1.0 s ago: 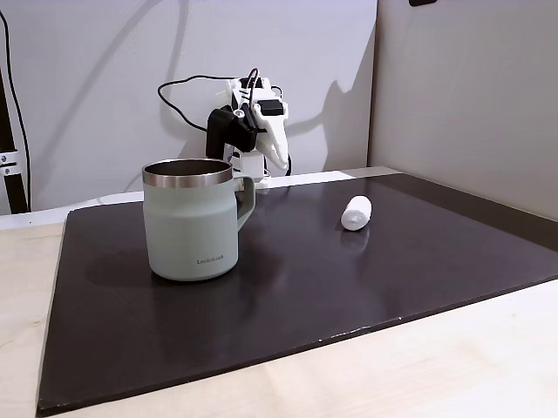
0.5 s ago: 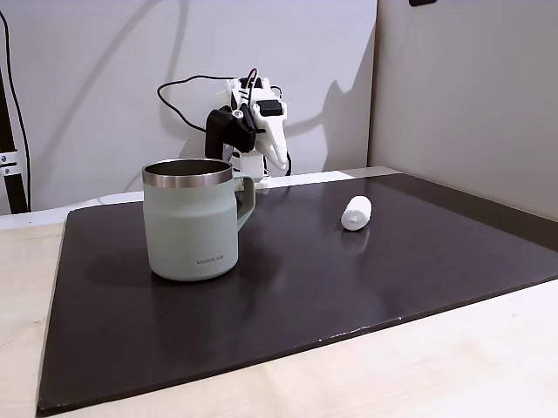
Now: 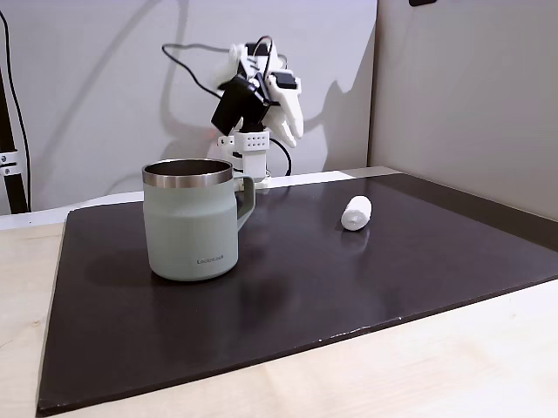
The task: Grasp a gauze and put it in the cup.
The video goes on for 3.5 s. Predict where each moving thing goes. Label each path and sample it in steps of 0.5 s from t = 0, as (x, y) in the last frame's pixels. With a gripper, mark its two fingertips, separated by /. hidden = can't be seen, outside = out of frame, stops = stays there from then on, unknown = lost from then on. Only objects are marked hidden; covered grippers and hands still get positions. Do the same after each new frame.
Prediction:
white gauze roll: (356, 213) (356, 213) (356, 213) (354, 213) (337, 179) (310, 123) (260, 125) (209, 127)
white robot gripper: (294, 146)/(300, 138) (310, 162)/(337, 150) (329, 199)/(365, 195) (339, 219)/(372, 220) (323, 190)/(348, 192) (295, 137)/(311, 138) (247, 136)/(258, 138) (199, 135)/(205, 138)

